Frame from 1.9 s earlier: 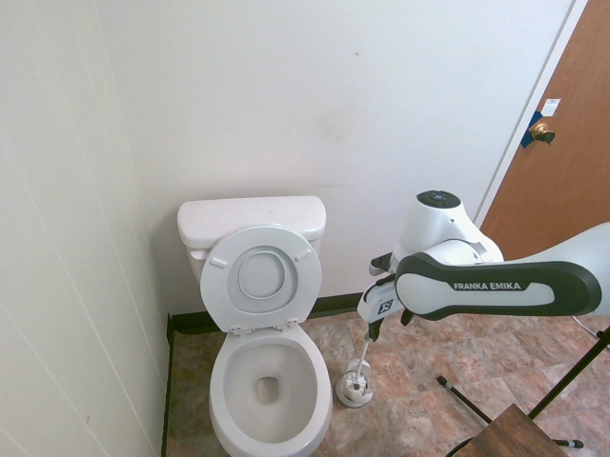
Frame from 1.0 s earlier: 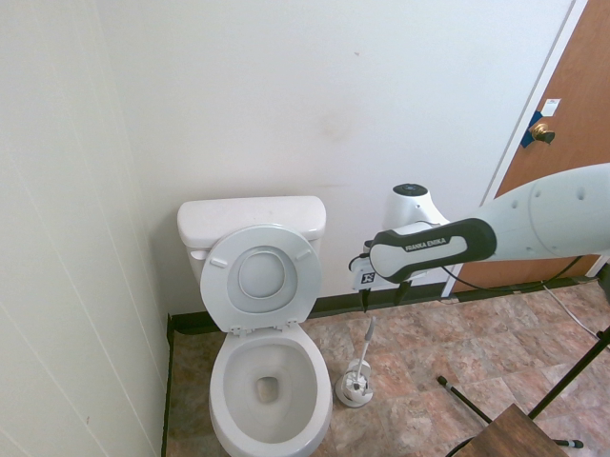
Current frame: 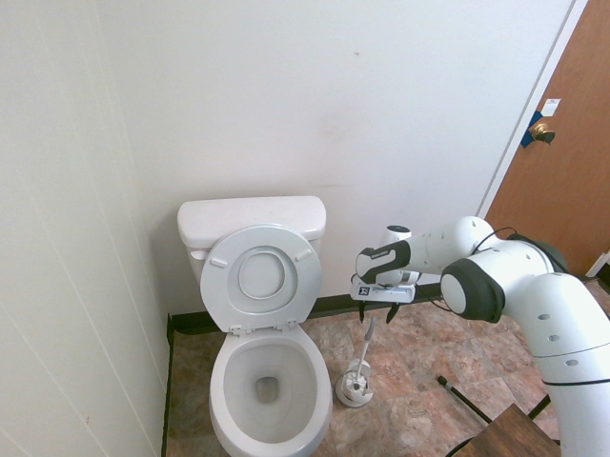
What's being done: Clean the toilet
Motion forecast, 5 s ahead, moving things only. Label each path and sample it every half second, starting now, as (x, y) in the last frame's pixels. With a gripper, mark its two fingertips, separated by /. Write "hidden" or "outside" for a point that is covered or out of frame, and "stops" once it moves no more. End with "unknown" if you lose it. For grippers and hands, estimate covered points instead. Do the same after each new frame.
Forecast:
white toilet brush: (362, 359) (362, 359) (362, 359) (362, 359) (362, 359) (365, 359) (372, 351) (374, 330) (347, 326) (314, 342) (281, 354)
robot gripper: (361, 323)/(387, 323) (357, 329)/(382, 330) (357, 336)/(381, 337) (361, 335)/(376, 335) (366, 333)/(372, 333) (371, 335)/(376, 335) (378, 330)/(385, 328) (379, 311)/(385, 308) (355, 306)/(361, 303) (321, 321)/(329, 317) (287, 331)/(294, 328)

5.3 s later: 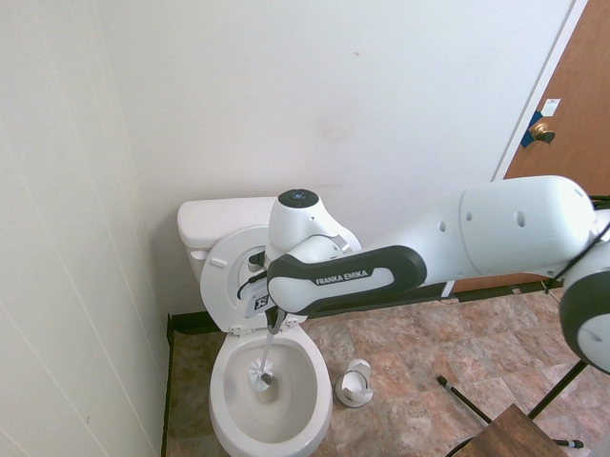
white toilet brush: (266, 352) (258, 357) (250, 363) (264, 374) (278, 385) (292, 374) (305, 348) (276, 343) (276, 353) (278, 364) (279, 375)
robot gripper: (271, 329)/(277, 327) (260, 336)/(266, 333) (248, 347)/(254, 344) (267, 360)/(273, 357) (286, 374)/(292, 370) (305, 361)/(310, 358) (323, 332)/(329, 329) (285, 324)/(290, 322) (282, 332)/(288, 330) (282, 342)/(288, 339) (282, 351)/(289, 348)

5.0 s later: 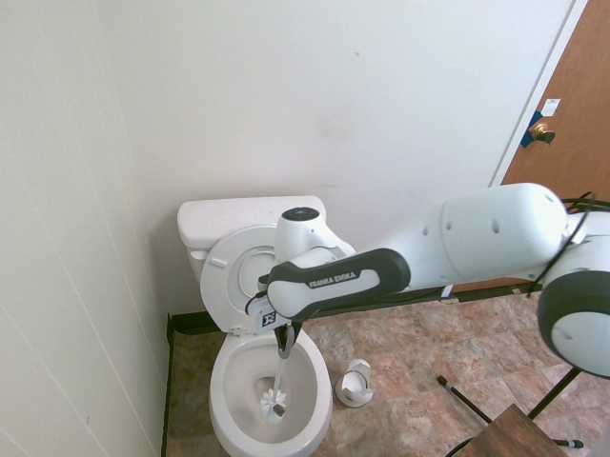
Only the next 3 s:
white toilet brush: (279, 375) (321, 322) (366, 302) (370, 322) (375, 342) (371, 350) (367, 355)
robot gripper: (282, 351)/(289, 348) (333, 292)/(340, 289) (380, 270)/(387, 269) (383, 292)/(389, 292) (385, 314)/(391, 314) (379, 325)/(386, 325) (374, 331)/(381, 331)

